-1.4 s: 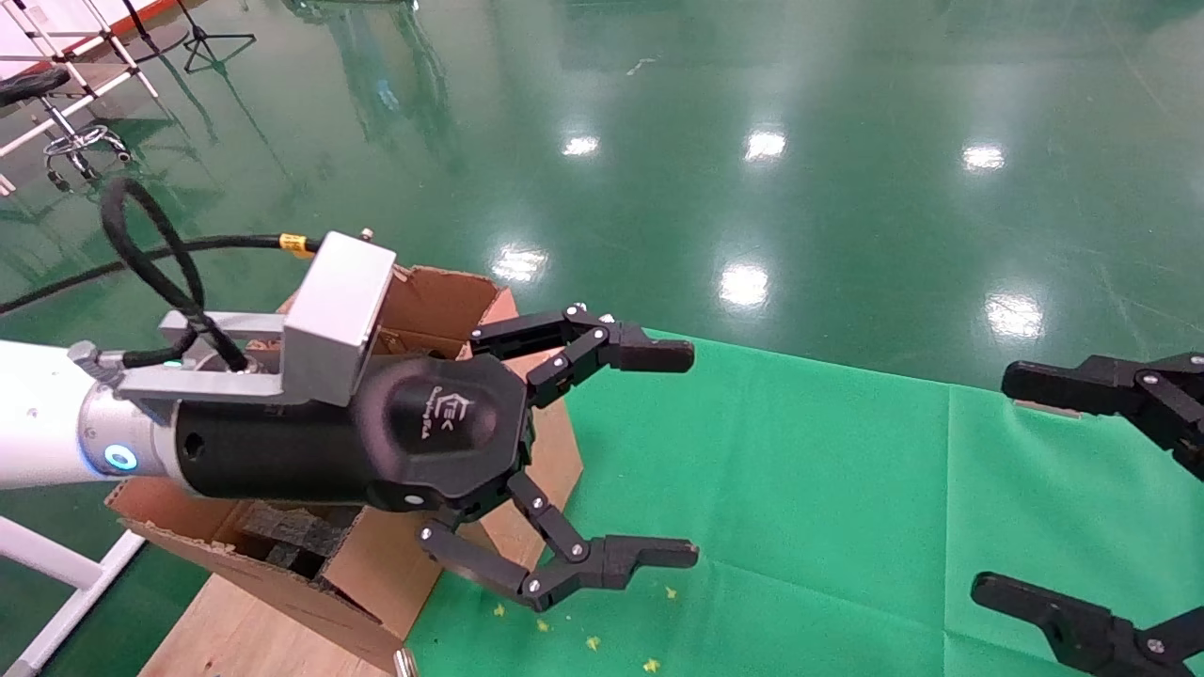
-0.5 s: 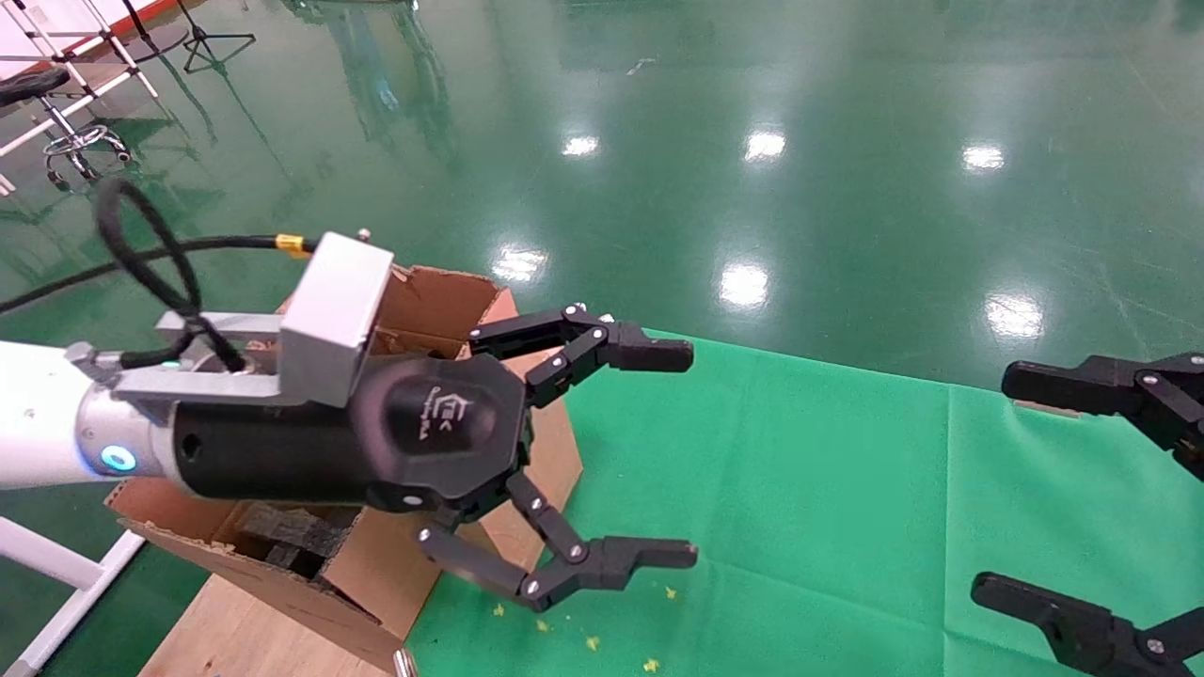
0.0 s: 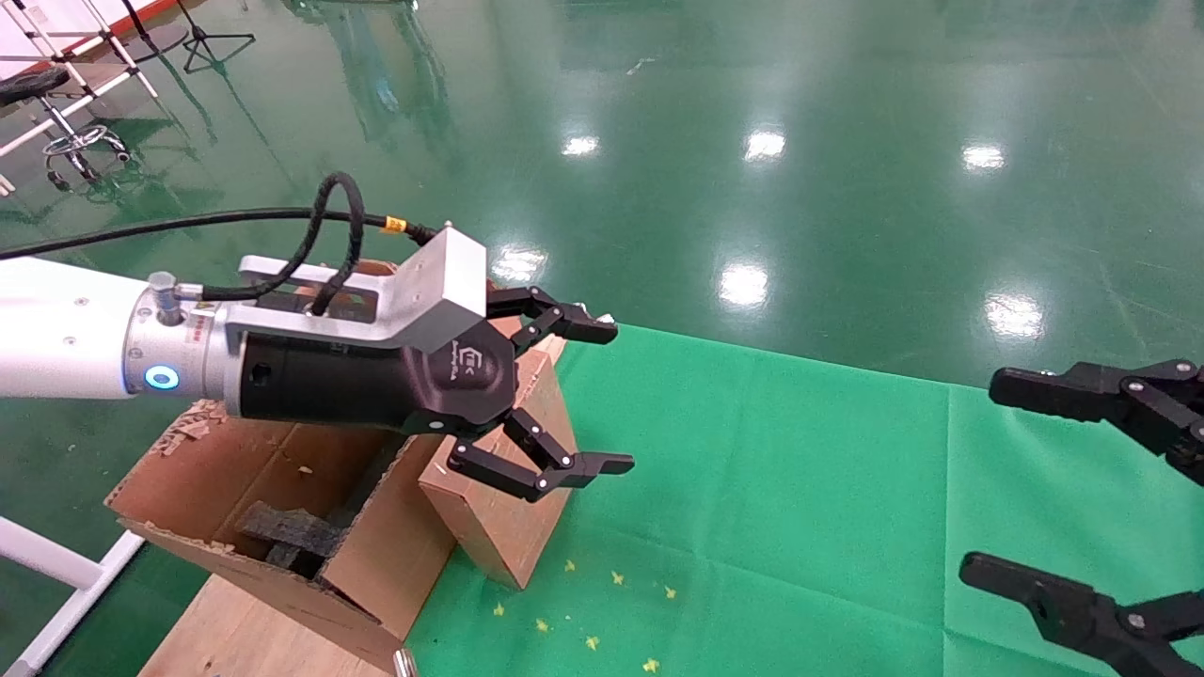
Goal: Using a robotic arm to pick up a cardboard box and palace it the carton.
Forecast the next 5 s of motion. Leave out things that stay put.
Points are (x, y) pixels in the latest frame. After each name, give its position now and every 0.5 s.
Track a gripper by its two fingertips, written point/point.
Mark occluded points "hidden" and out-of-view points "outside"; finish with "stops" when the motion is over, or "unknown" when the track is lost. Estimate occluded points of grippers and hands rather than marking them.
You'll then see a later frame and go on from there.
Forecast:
small brown cardboard box: (502, 466) (502, 466) (502, 466) (502, 466) (502, 466) (502, 466) (516, 455) (530, 397) (368, 344) (273, 335) (277, 394)
robot's left gripper: (604, 474)/(601, 364) (523, 406)/(502, 330) (507, 415)/(467, 362) (518, 454)/(479, 402) (516, 469)/(478, 416) (515, 467)/(480, 418) (525, 460)/(503, 426) (481, 295)/(469, 273) (295, 249)/(277, 232) (258, 351)/(241, 340) (260, 406)/(245, 397)
robot's right gripper: (1158, 655)/(1184, 452) (1131, 606)/(1151, 473) (1117, 555)/(1125, 507) (1117, 535)/(1119, 524) (1118, 535)/(1120, 523) (1117, 555)/(1126, 506) (1133, 610)/(1154, 470) (1160, 657)/(1186, 450) (1168, 667)/(1194, 447) stops

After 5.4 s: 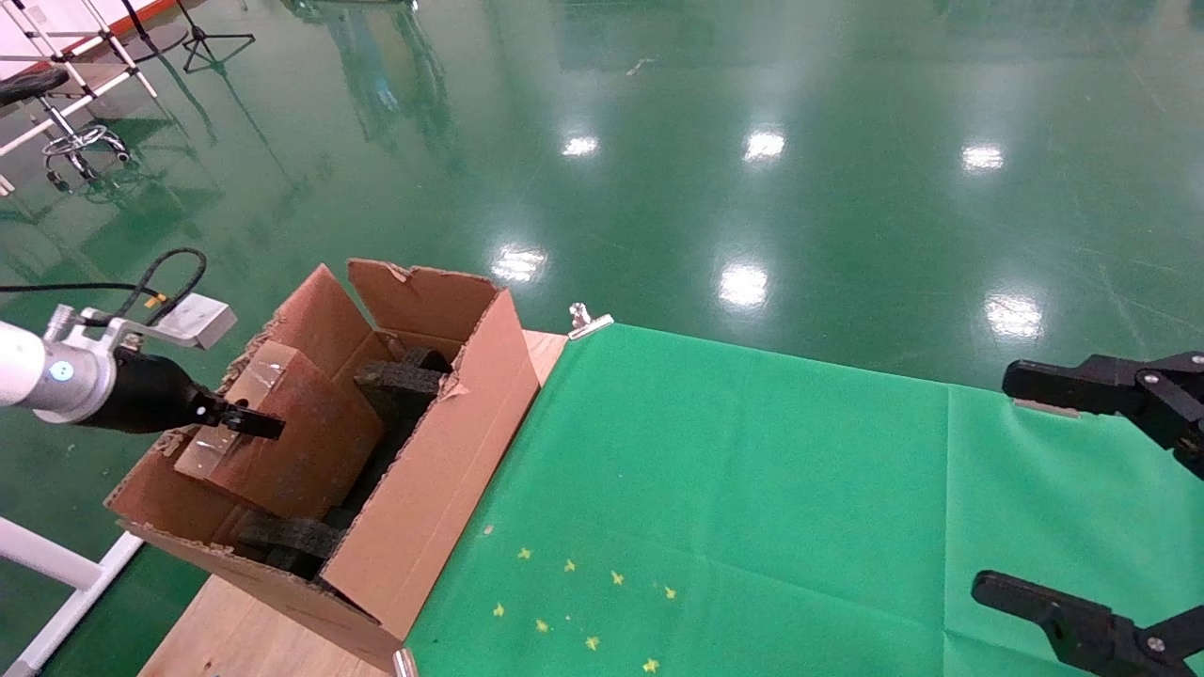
small brown cardboard box: (284, 433) (288, 436) (330, 466) (350, 480) stops
robot's left gripper: (269, 428)/(254, 420) (270, 434)/(253, 425) (288, 417)/(257, 400) (327, 346)/(287, 314) (358, 339)/(318, 300) (449, 341)/(418, 289) (537, 371)/(516, 299) (616, 444)/(607, 335) (660, 566)/(670, 396) (662, 576)/(673, 401) (661, 566)/(670, 396)

